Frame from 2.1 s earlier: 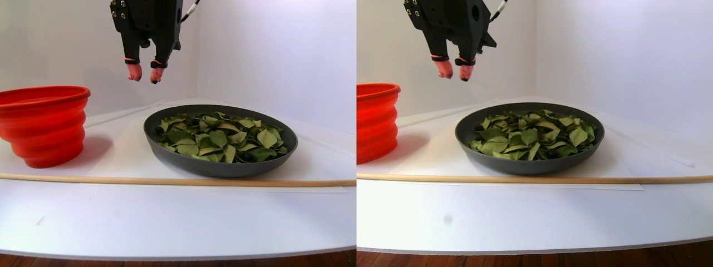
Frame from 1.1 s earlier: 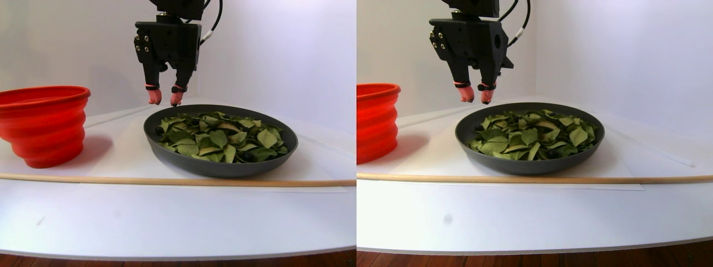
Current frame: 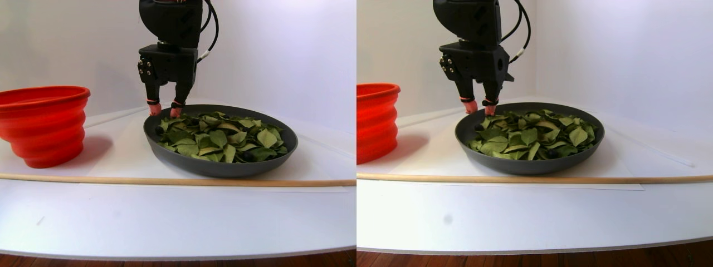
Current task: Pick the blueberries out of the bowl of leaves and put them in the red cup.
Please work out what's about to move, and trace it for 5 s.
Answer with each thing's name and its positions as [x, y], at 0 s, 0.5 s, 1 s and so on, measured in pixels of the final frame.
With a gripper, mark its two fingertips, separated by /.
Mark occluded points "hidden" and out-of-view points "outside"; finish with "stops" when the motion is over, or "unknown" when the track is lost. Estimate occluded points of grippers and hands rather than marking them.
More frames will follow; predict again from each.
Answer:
black gripper with pink fingertips: [156, 115]/[175, 117] [154, 119]/[171, 121] [155, 122]/[172, 124] [156, 125]/[172, 128] [157, 126]/[172, 130] [157, 126]/[170, 131] [157, 127]/[169, 131] [157, 127]/[168, 131] [157, 126]/[167, 129] [155, 120]/[164, 124] [149, 111]/[160, 114]

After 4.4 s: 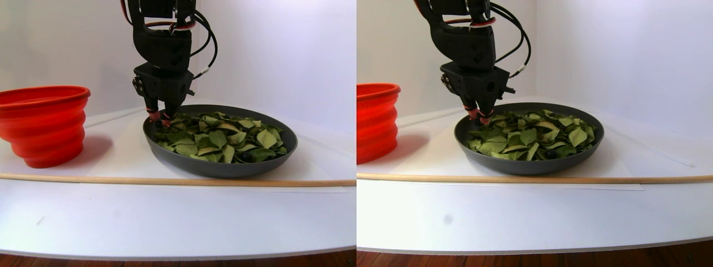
dark blueberry: [160, 126] [156, 116] [148, 108] [139, 108] [131, 114] [123, 120] [119, 123] stops
black gripper with pink fingertips: [156, 122]/[165, 126] [150, 113]/[161, 116] [142, 105]/[154, 108] [131, 95]/[144, 99] [120, 83]/[133, 87] [108, 71]/[121, 76] [107, 67]/[122, 71] [113, 67]/[129, 71] [121, 69]/[140, 73] [135, 75]/[156, 77] [152, 81]/[173, 81]

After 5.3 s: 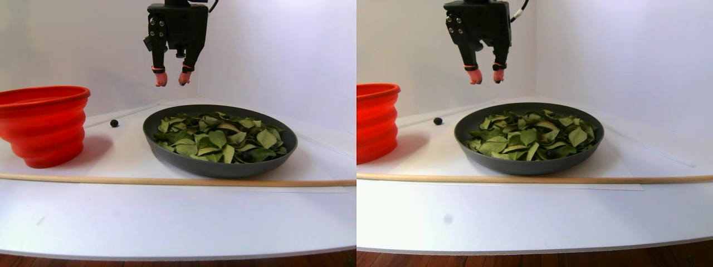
black gripper with pink fingertips: [160, 86]/[183, 85] [173, 91]/[192, 89] [180, 97]/[199, 95] [186, 106]/[204, 103] [187, 111]/[204, 109] [187, 116]/[205, 113] [188, 118]/[205, 117] [188, 121]/[205, 120] stops

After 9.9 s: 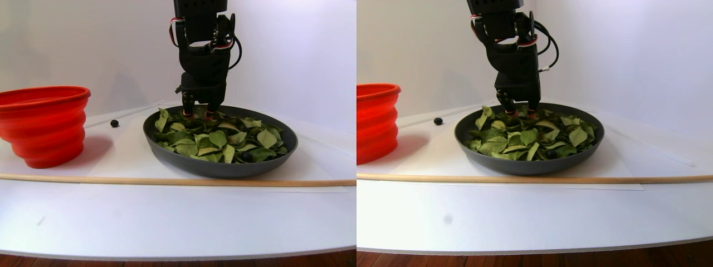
dark blueberry: hidden hidden hidden hidden [197, 117] [192, 111] [183, 105] [175, 98] [159, 89] [144, 81] [126, 75]
black gripper with pink fingertips: [188, 120]/[209, 119] [187, 120]/[208, 119] [188, 120]/[207, 119] [190, 120]/[205, 118] [190, 119]/[203, 117] [184, 113]/[198, 111] [176, 108]/[190, 105] [167, 100]/[182, 98] [151, 90]/[167, 88] [136, 82]/[152, 81] [117, 75]/[135, 75]

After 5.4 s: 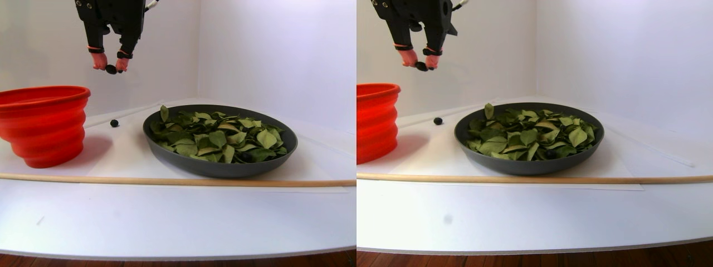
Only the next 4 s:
dark blueberry: [111, 69] [90, 67] [68, 66] [65, 82] hidden hidden hidden hidden hidden
black gripper with pink fingertips: [101, 69]/[120, 70] [79, 66]/[100, 70] [57, 63]/[79, 69] [47, 65]/[74, 71] [55, 61]/[82, 69] [77, 66]/[103, 71] [100, 64]/[125, 67] [124, 66]/[148, 68] [144, 69]/[168, 69]

